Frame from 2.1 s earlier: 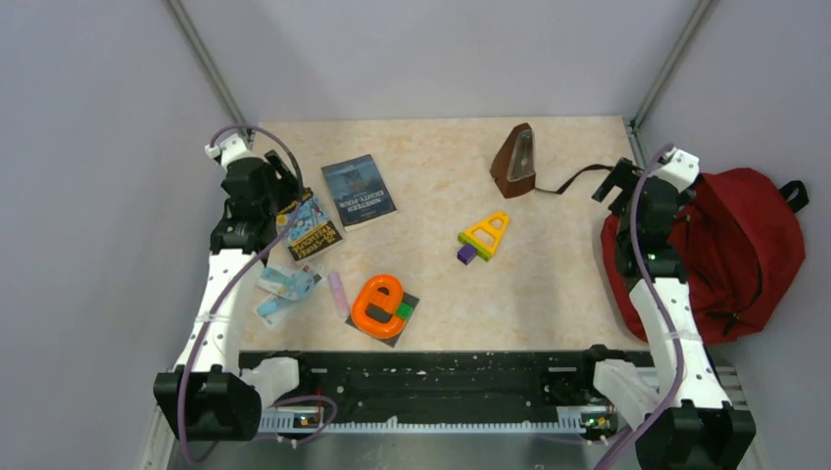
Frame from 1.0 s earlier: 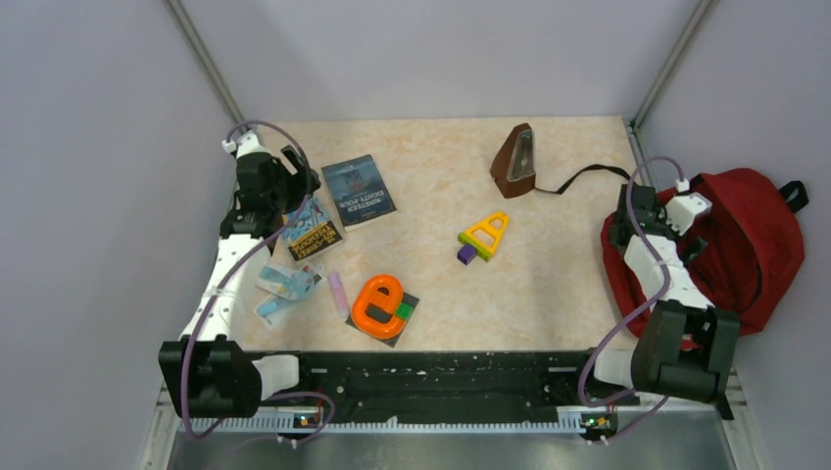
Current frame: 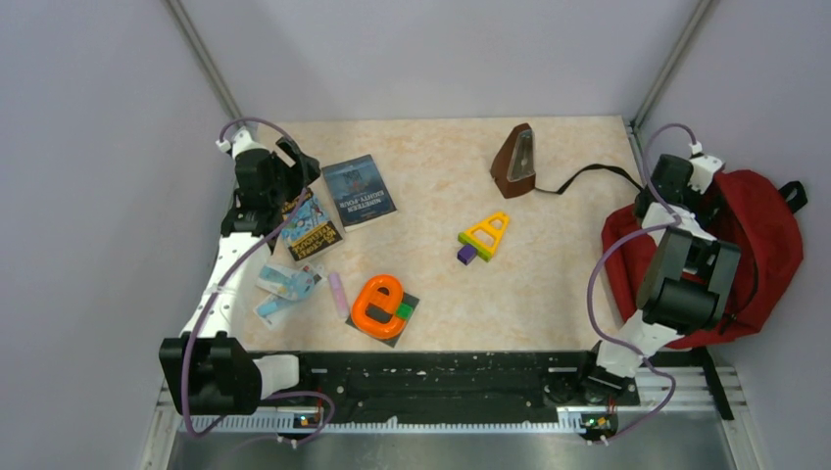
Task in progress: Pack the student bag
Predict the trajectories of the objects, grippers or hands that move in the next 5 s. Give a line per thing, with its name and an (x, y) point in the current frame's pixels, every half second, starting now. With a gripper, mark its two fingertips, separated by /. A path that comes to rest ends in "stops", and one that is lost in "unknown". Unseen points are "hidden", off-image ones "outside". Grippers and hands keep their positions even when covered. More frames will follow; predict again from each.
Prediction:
red backpack: (704, 258) (699, 261) (704, 257) (676, 194) (559, 167) (473, 179) (456, 200) (444, 218) (439, 227) (436, 235) (434, 241)
robot's left gripper: (290, 180)/(315, 160) (292, 180)/(315, 160) (292, 179)/(316, 160) (295, 170)/(322, 158) (328, 161)/(354, 156) (340, 132)/(361, 120) (373, 142)/(386, 125) (399, 169)/(413, 150) (397, 184)/(417, 167) (415, 181)/(415, 180) (411, 180)/(411, 180)
robot's right gripper: (675, 205)/(708, 224) (679, 219)/(692, 228) (690, 214)/(691, 215) (660, 152)/(661, 152) (554, 124)/(554, 124) (472, 141)/(472, 140) (440, 182)/(441, 181) (427, 198)/(427, 198) (422, 205)/(422, 204) (423, 204)/(423, 203) (445, 176)/(477, 154)

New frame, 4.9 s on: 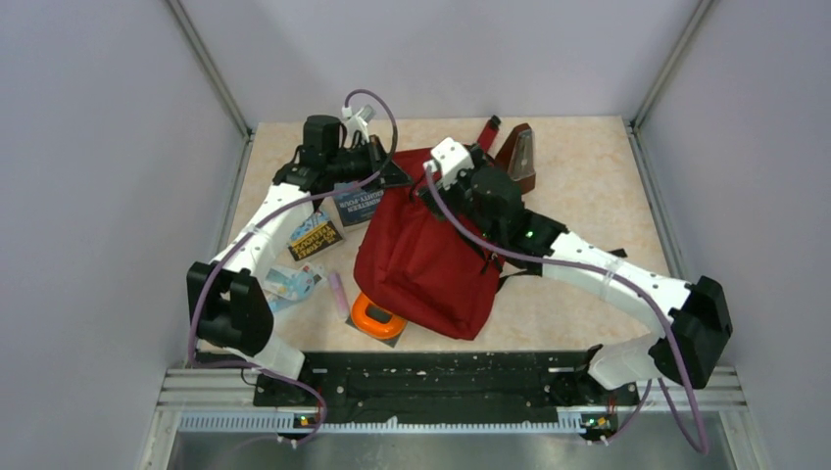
red backpack: (434, 241) (433, 241) (430, 243) (427, 245) (431, 240) (465, 251) (485, 259) (486, 260) (486, 254) (485, 219) (480, 204)
robot's left gripper: (411, 180)/(411, 180) (409, 181)/(409, 181) (408, 182)/(408, 182) (411, 185)/(411, 185) (415, 173)/(415, 173) (421, 146)/(444, 148) (380, 175)/(411, 173) (388, 237)/(414, 230) (412, 248)/(415, 248) (416, 194)/(416, 194) (421, 154)/(421, 154)
robot's right gripper: (431, 187)/(461, 161) (492, 162)/(526, 148) (507, 187)/(530, 182) (492, 177)/(509, 170) (488, 185)/(488, 185) (546, 200)/(546, 200) (571, 232)/(571, 232) (571, 234)/(571, 234) (563, 225)/(563, 225) (568, 224)/(568, 224) (559, 239)/(559, 239)

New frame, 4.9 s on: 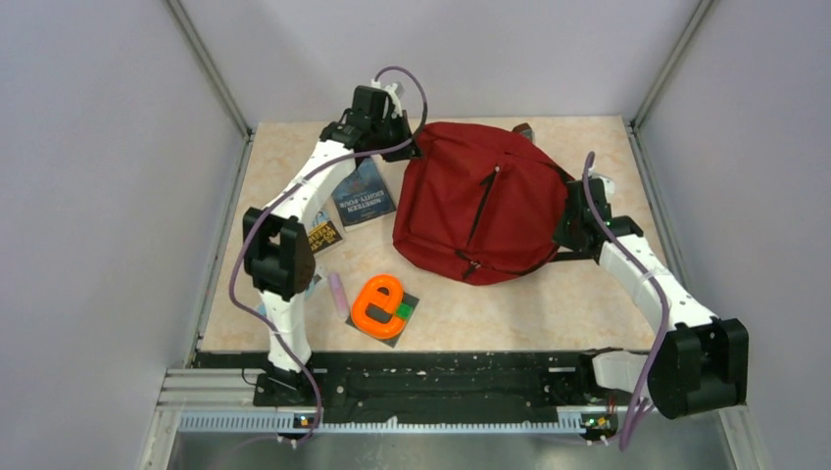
red backpack: (480, 203) (475, 211) (473, 217) stops
robot's left gripper: (420, 154)/(420, 154) (413, 162)/(416, 161) (378, 152)/(405, 148) (405, 208)/(428, 213) (429, 241)/(446, 247) (436, 264)/(451, 266) (449, 265)/(451, 265) (444, 259)/(444, 259) stops
robot's right gripper: (560, 238)/(560, 238) (549, 240)/(561, 244) (554, 215)/(587, 224) (506, 201)/(535, 199) (483, 221)/(504, 221) (489, 238)/(501, 240) (484, 258)/(495, 258) (464, 271)/(477, 271) (443, 289)/(456, 290) (439, 276)/(448, 276) (458, 271)/(458, 271)

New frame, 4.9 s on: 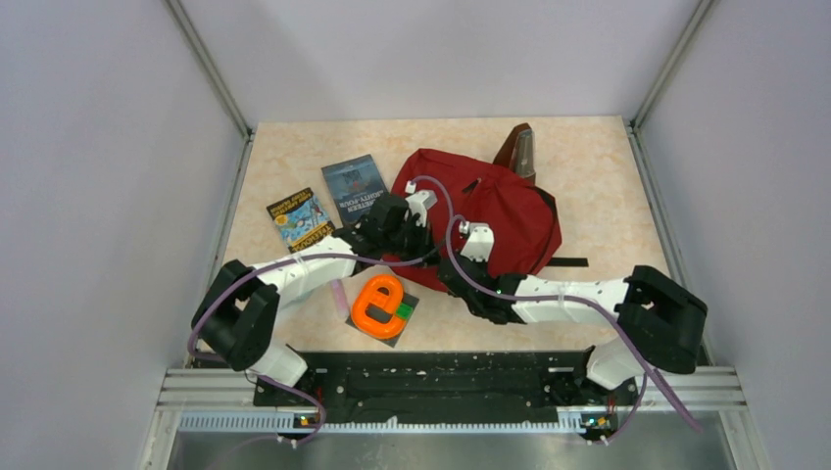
red backpack: (473, 222) (473, 222) (473, 223) (473, 225) (473, 225) (475, 223) (472, 225) (465, 224) (452, 221) stops
robot's left gripper: (443, 262)/(443, 262) (444, 266)/(444, 266) (455, 270)/(455, 270) (451, 267)/(451, 267) (451, 266)/(451, 266) (444, 263)/(444, 263) (429, 265)/(429, 265) (415, 264)/(415, 264) (391, 252)/(401, 254) (420, 218)/(446, 230) (490, 261)/(509, 278)
robot's right gripper: (455, 272)/(455, 272) (468, 273)/(469, 274) (455, 264)/(467, 265) (462, 283)/(474, 285) (449, 287)/(459, 289) (458, 275)/(458, 275) (486, 281)/(486, 281) (508, 279)/(508, 279) (525, 273)/(525, 273) stops

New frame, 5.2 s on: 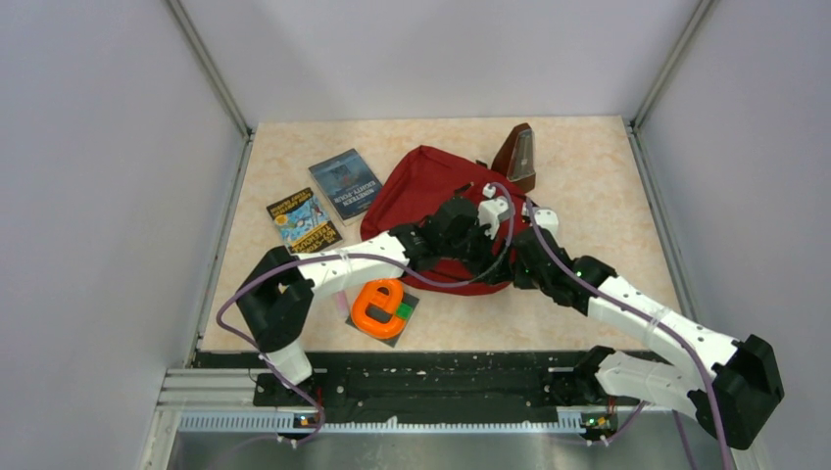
robot's left gripper: (494, 261)/(513, 278) (498, 272)/(500, 274) (476, 281)/(476, 281) (447, 276)/(447, 276) (437, 255)/(456, 267) (475, 236)/(496, 249) (487, 242)/(507, 255) (504, 259)/(504, 259) (494, 269)/(494, 269) (482, 271)/(482, 271) (464, 255)/(464, 255)
robot's right gripper: (518, 271)/(518, 271) (520, 270)/(520, 270) (525, 264)/(525, 264) (520, 248)/(520, 248) (520, 235)/(520, 235) (519, 236)/(519, 236) (526, 237)/(526, 237) (532, 235)/(532, 235) (528, 225)/(528, 225) (520, 217)/(520, 217) (513, 215)/(513, 215)

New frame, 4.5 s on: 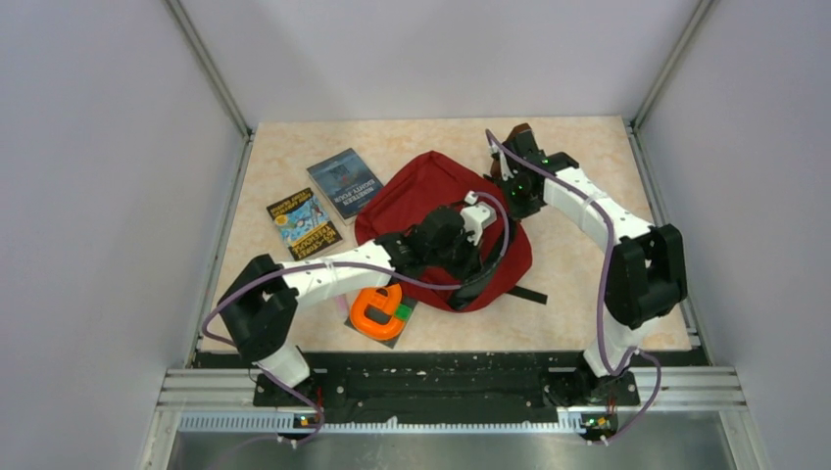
robot's left gripper: (482, 271)/(482, 271) (463, 254)/(463, 254) (443, 242)/(443, 242) (424, 215)/(424, 215) (420, 218)/(420, 218) (412, 204)/(412, 204) (380, 180)/(380, 180) (382, 183)/(382, 183) (382, 180)/(384, 181) (355, 152)/(385, 152) (300, 188)/(329, 175)
robot's right gripper: (519, 217)/(519, 217) (513, 215)/(513, 215) (499, 216)/(499, 216) (500, 196)/(525, 191) (485, 219)/(508, 217) (501, 222)/(501, 222) (519, 226)/(519, 226) (526, 225)/(526, 225) (527, 227)/(527, 227) (514, 226)/(543, 224) (498, 208)/(529, 204)

